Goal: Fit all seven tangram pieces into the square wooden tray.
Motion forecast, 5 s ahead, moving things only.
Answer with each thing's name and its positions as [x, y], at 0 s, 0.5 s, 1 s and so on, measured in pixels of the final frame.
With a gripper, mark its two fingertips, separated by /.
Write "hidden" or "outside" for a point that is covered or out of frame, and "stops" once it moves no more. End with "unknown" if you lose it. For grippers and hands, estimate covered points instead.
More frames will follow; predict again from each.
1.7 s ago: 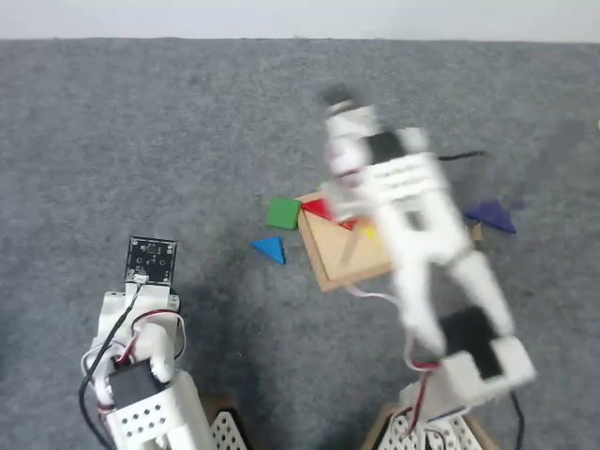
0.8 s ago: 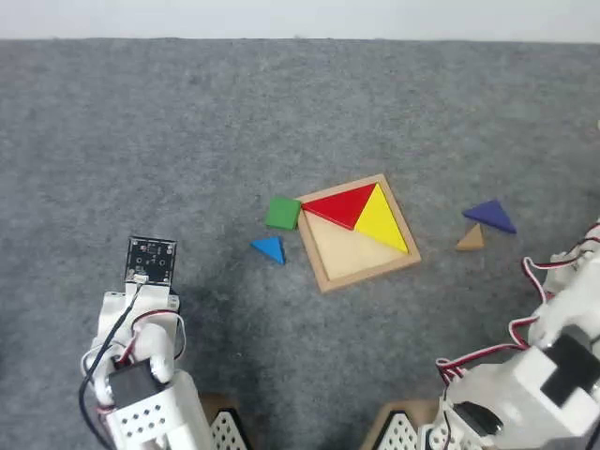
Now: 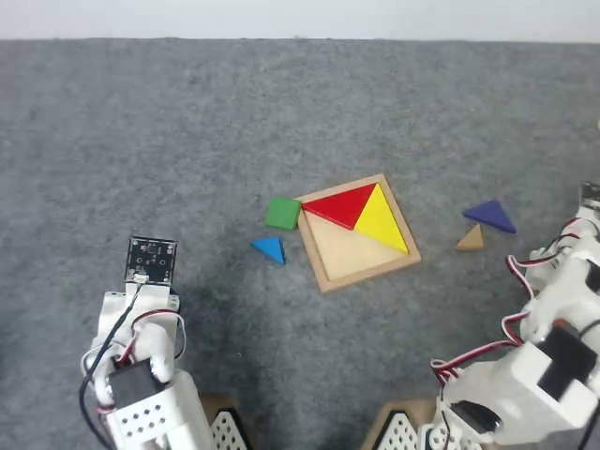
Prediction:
right gripper: [544, 259]/[561, 274] [544, 259]/[561, 274] [537, 254]/[555, 269] [534, 250]/[552, 265] [561, 266]/[574, 280] outside outside outside outside outside [414, 220]/[432, 210]

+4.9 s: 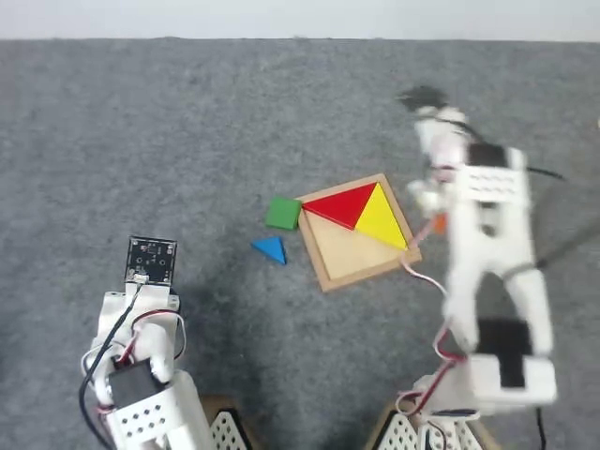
orange parallelogram: [443, 219] [355, 233] [341, 245] [331, 244] [329, 243] [327, 242] [317, 249] [307, 255] [297, 262] [292, 253] [292, 232]
right gripper: [437, 217]/[456, 208] [343, 232]/[359, 219] [329, 244]/[344, 230] [319, 244]/[334, 229] [318, 243]/[333, 228] [316, 242]/[332, 228] [305, 247]/[321, 234] [294, 252]/[312, 240] [284, 258]/[302, 247] [288, 252]/[305, 241] [306, 232]/[321, 224]

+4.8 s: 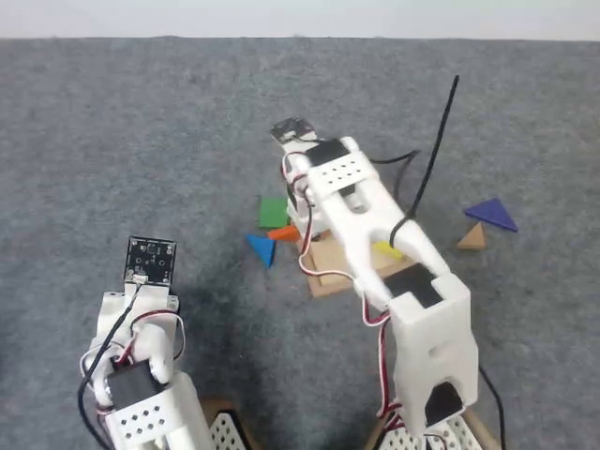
orange parallelogram: [292, 233] [292, 232] [292, 232] [302, 250] [320, 262] [324, 264] [318, 254] [324, 245] [324, 247] [316, 223] [314, 219]
square wooden tray: [348, 236] [348, 236] [348, 236] [348, 236] [348, 236] [348, 236] [347, 231] [348, 224] [346, 226] [347, 220] [346, 220]
large red triangle: hidden [337, 210] [337, 210] [337, 210] [337, 210] [337, 210] hidden hidden hidden hidden [339, 193]
large yellow triangle: [374, 227] [374, 227] [374, 227] [374, 227] [374, 227] hidden hidden [373, 213] stops
right gripper: [305, 233]/[320, 225] [307, 230]/[323, 222] [306, 225]/[323, 217] [296, 243]/[315, 234] [309, 254]/[328, 245] [318, 258]/[338, 249] [311, 250]/[331, 240] [308, 237]/[328, 228] [310, 247]/[330, 237] [301, 231]/[321, 219] [286, 230]/[306, 217]

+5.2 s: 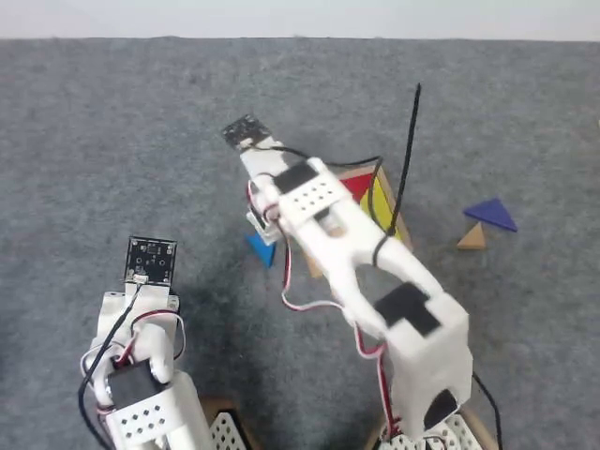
small tan triangle: [472, 238] [472, 238] [472, 238] [472, 238] [471, 239] [470, 239] [452, 240] [457, 238] [455, 237] stops
right gripper: [279, 230]/[300, 216] [298, 229]/[320, 217] [454, 226]/[481, 233] [457, 229]/[484, 239] [457, 232]/[485, 242] [457, 231]/[484, 241] [432, 217]/[464, 227] [442, 229]/[470, 243] [441, 228]/[469, 244] [454, 222]/[481, 237] [460, 215]/[487, 229]

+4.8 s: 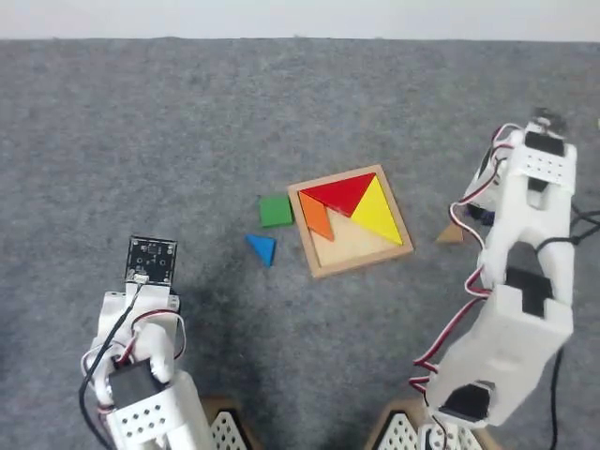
small tan triangle: [452, 234] [451, 234] [449, 233] [447, 228] [393, 206] [352, 215] [338, 222] [338, 222] hidden hidden [337, 221]
right gripper: [472, 214]/[499, 228] [442, 216]/[469, 230] [435, 223]/[459, 236] [436, 221]/[458, 233] [382, 201]/[404, 204] [340, 212]/[362, 207] [326, 220]/[347, 212] [319, 216]/[341, 207] [293, 210]/[317, 200] [264, 219]/[290, 206] [254, 234]/[282, 219]

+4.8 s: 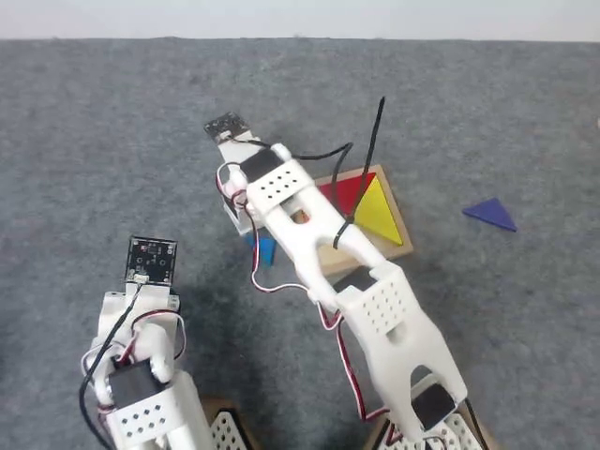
green square: hidden hidden hidden hidden hidden hidden hidden hidden [271, 245] hidden [283, 258]
small blue triangle: [263, 247] [260, 251] [257, 254] [260, 253] [264, 250] [266, 249] [265, 256] [264, 266] [263, 272] stops
right gripper: [257, 231]/[284, 217] [250, 238]/[279, 222] [244, 246]/[273, 227] [246, 241]/[276, 224] [250, 234]/[282, 219] [252, 223]/[284, 212] [253, 228]/[284, 216] [255, 246]/[284, 228] [253, 255]/[281, 234] [256, 257]/[284, 237] [268, 266]/[294, 245]

